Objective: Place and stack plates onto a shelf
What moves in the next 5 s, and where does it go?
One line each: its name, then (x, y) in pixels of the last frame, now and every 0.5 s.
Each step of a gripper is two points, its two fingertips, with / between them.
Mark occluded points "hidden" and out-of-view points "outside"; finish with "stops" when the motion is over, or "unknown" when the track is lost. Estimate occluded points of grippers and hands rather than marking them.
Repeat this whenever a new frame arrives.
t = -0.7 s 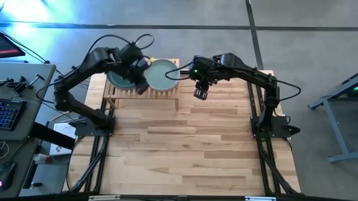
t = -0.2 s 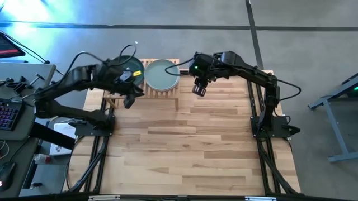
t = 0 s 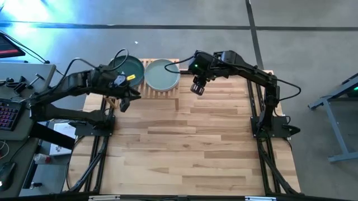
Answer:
robot's left gripper: (141, 93)/(142, 96) (137, 99)/(137, 102) (135, 108)/(134, 110) (137, 109)/(137, 111) (142, 110)/(141, 113) stops
robot's right gripper: (195, 81)/(197, 76) (193, 77)/(197, 73) (193, 77)/(197, 73) (195, 77)/(198, 73) (196, 78)/(199, 74) (199, 72)/(203, 69) (214, 59)/(218, 55) (233, 60)/(237, 55) (267, 63)/(269, 58) (242, 93)/(242, 88) (224, 112)/(223, 107)

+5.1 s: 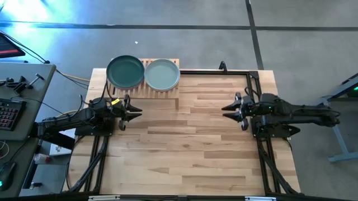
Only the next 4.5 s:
robot's left gripper: (142, 111)/(142, 114) (142, 111)/(142, 114) (142, 111)/(142, 114) (142, 111)/(142, 114) (143, 111)/(142, 114) (143, 111)/(142, 114) (143, 111)/(142, 114) (142, 117)/(142, 120) (142, 121)/(141, 124) (142, 121)/(141, 124)
robot's right gripper: (223, 114)/(222, 109) (226, 118)/(225, 114) (229, 120)/(228, 115) (226, 121)/(225, 117) stops

